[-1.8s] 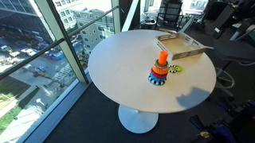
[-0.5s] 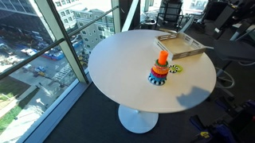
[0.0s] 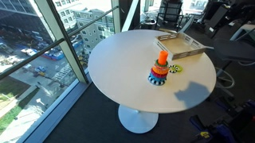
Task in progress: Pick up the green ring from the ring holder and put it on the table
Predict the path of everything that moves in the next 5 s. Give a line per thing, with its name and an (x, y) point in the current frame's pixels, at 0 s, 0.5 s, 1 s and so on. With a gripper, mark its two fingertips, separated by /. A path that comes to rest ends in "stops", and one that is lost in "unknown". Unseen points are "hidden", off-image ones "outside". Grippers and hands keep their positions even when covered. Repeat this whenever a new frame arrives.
gripper: (231, 33)/(210, 38) (210, 38)/(194, 43) (197, 43)/(183, 48) (197, 44)/(183, 50) (191, 50)/(177, 55) (181, 53)/(168, 58) (174, 56)/(161, 61) (169, 58)/(157, 63) (167, 59)/(155, 64) (164, 60)/(156, 64) (164, 57)/(155, 60)

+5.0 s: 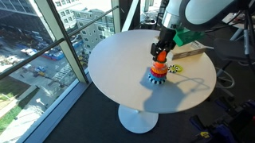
green ring: (161, 60) (163, 50) (168, 45) (177, 51) (183, 56) (181, 60) (177, 60) (175, 62) (173, 64) stops
gripper: (164, 57)/(155, 60) (166, 49)/(156, 51) (171, 40)/(161, 42) (182, 47)/(172, 48) (188, 56)/(177, 57) (185, 59)/(175, 60) (181, 59)/(172, 59) (179, 62)/(169, 62) (180, 63)/(167, 63) (183, 61)/(169, 62) (192, 53)/(176, 55)

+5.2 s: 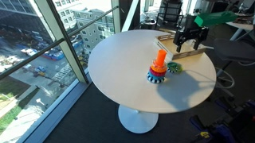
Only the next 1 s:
gripper: (195, 49)/(179, 52) (201, 40)/(185, 45) (207, 26)/(189, 31)

